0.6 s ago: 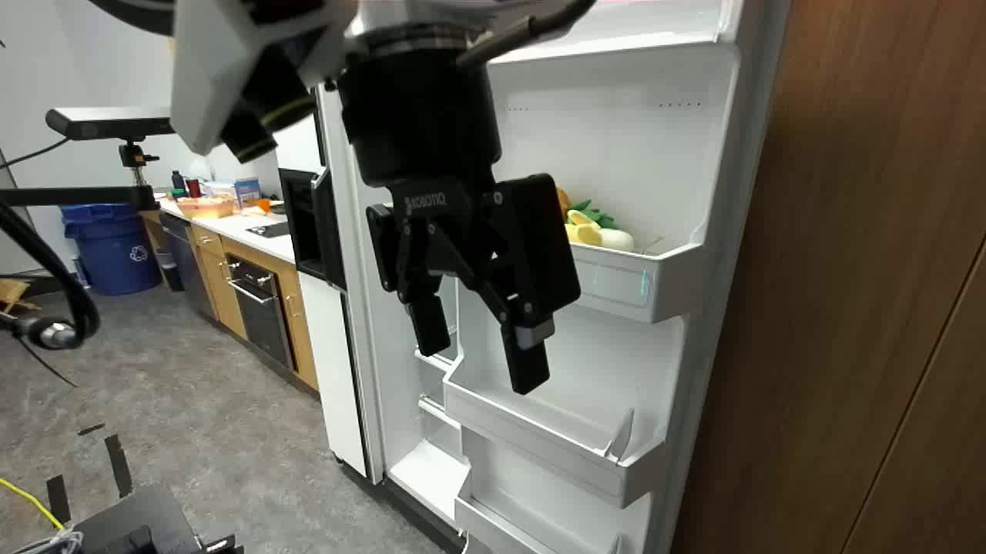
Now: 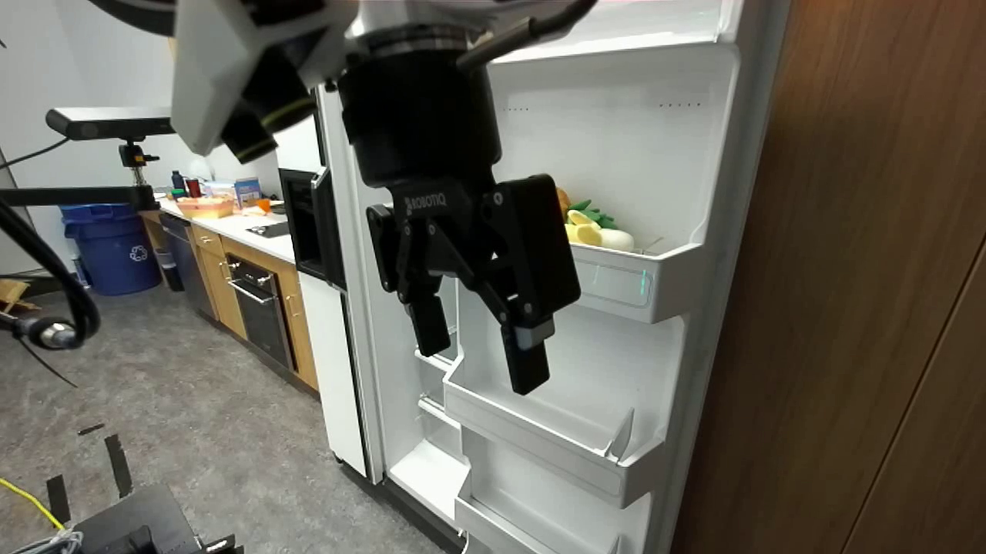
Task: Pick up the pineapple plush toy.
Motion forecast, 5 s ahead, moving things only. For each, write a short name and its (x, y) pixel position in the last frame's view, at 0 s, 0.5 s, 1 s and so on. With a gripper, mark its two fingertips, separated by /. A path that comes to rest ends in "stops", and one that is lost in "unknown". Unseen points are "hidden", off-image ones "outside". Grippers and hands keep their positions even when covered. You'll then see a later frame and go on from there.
gripper: (531, 384)/(441, 354) (531, 384)/(441, 354) (531, 385)/(441, 354) (548, 337)/(463, 316) (550, 273)/(488, 251) (550, 251)/(494, 230) (551, 252)/(495, 231) (542, 234)/(502, 210) (548, 207)/(514, 183) (560, 197)/(525, 174) (549, 200)/(516, 178)

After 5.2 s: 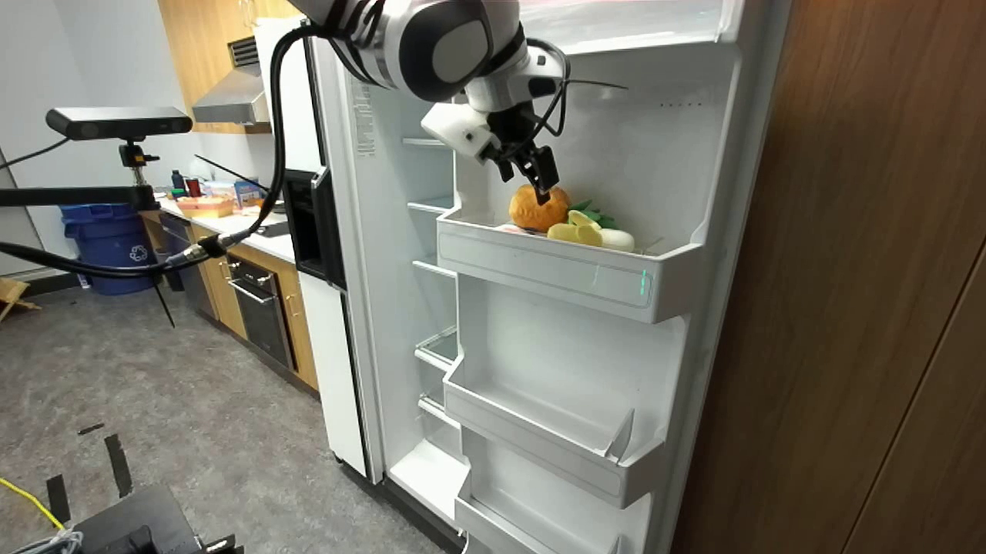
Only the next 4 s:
pineapple plush toy: (555, 212) (562, 215) (570, 215) (566, 206) (554, 188) (530, 176) (516, 178) (505, 183) (498, 186)
gripper: (544, 202)/(511, 182) (553, 211)/(525, 200) (548, 205)/(541, 202) (545, 195)/(543, 195) (532, 172)/(529, 171) (505, 159)/(503, 159) (483, 160)/(481, 160) (474, 166)/(471, 165) (473, 165)/(470, 165)

